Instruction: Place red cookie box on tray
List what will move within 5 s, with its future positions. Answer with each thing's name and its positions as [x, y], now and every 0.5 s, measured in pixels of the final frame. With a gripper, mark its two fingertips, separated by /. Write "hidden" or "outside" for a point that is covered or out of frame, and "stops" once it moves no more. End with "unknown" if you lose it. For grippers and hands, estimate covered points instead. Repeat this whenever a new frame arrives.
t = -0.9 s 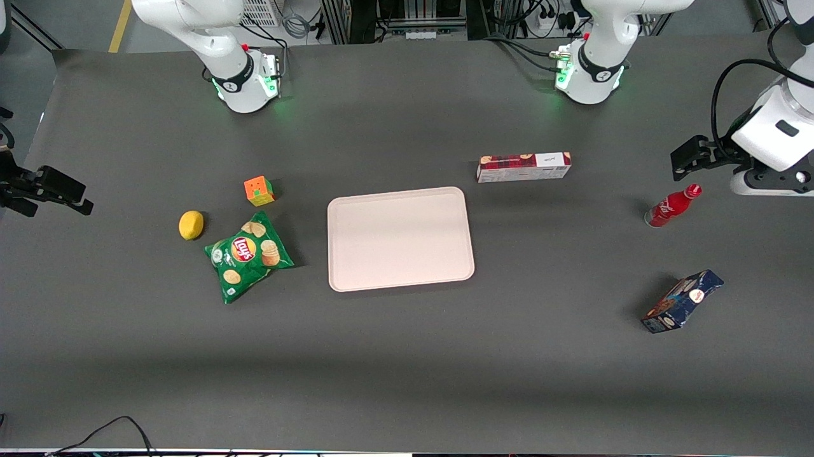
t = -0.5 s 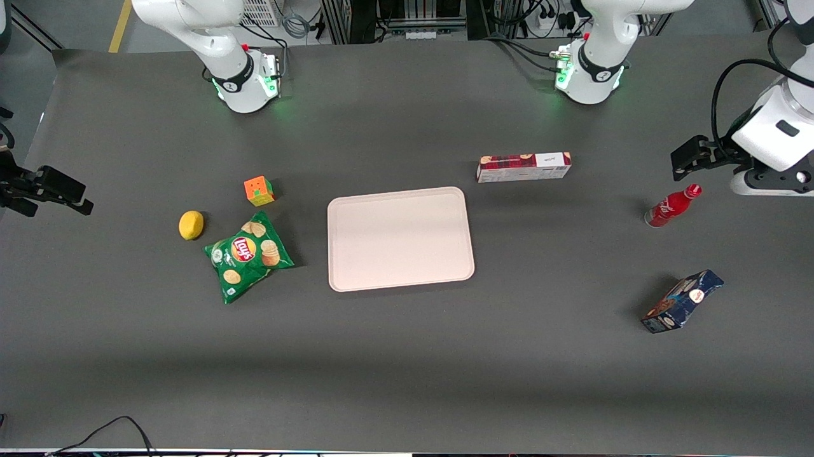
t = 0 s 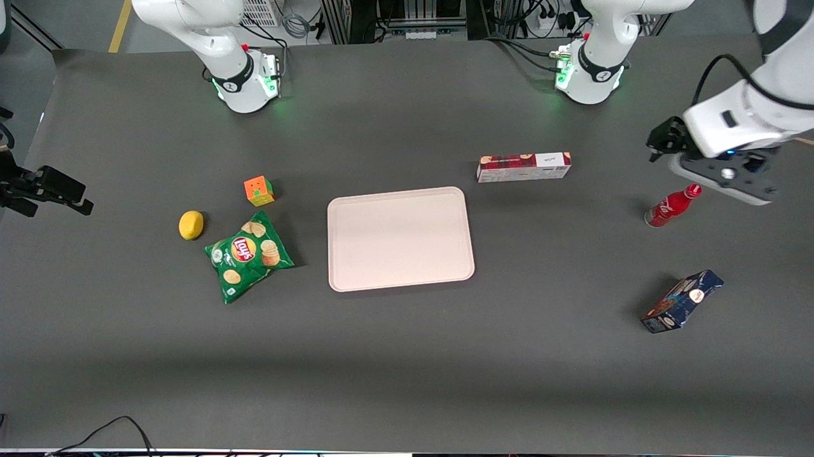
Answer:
red cookie box: [524, 168] [524, 168] [524, 168] [524, 168] [524, 168] [524, 168] [524, 168] [524, 168] [524, 169] [527, 175] [532, 185]
gripper: [654, 158]/[706, 178] [583, 151]/[613, 184] [524, 145]/[542, 174] [522, 146]/[533, 175] [517, 149]/[528, 177] [515, 153]/[525, 180] [516, 153]/[526, 180] [521, 157]/[533, 184] [523, 165]/[528, 179] [523, 168]/[527, 178] [534, 179]/[540, 189]

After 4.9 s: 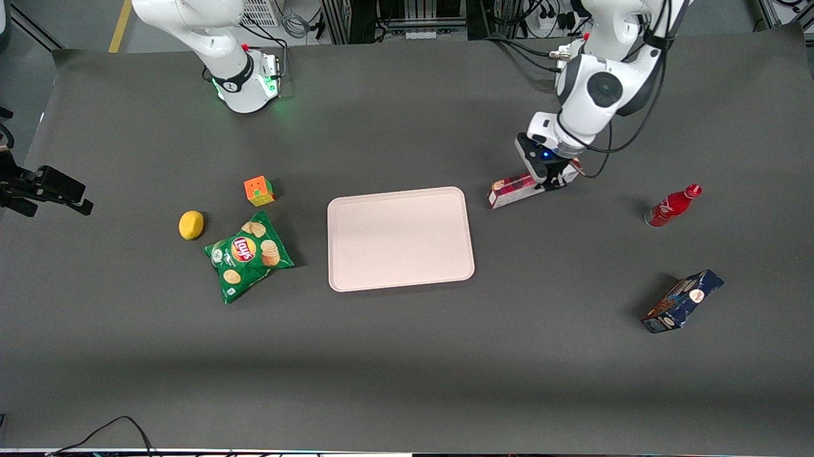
red cookie box: [533, 184] [529, 193] [502, 201] [469, 223] [450, 240] stops
gripper: [532, 178]/[538, 188] [538, 180]/[545, 191] [507, 176]/[520, 184] [462, 207]/[476, 210] [440, 234]/[452, 235] [442, 235]/[454, 234] [441, 232]/[453, 231] [440, 234]/[458, 232] [432, 233]/[465, 230] [458, 246]/[496, 241] [572, 232]/[620, 225]

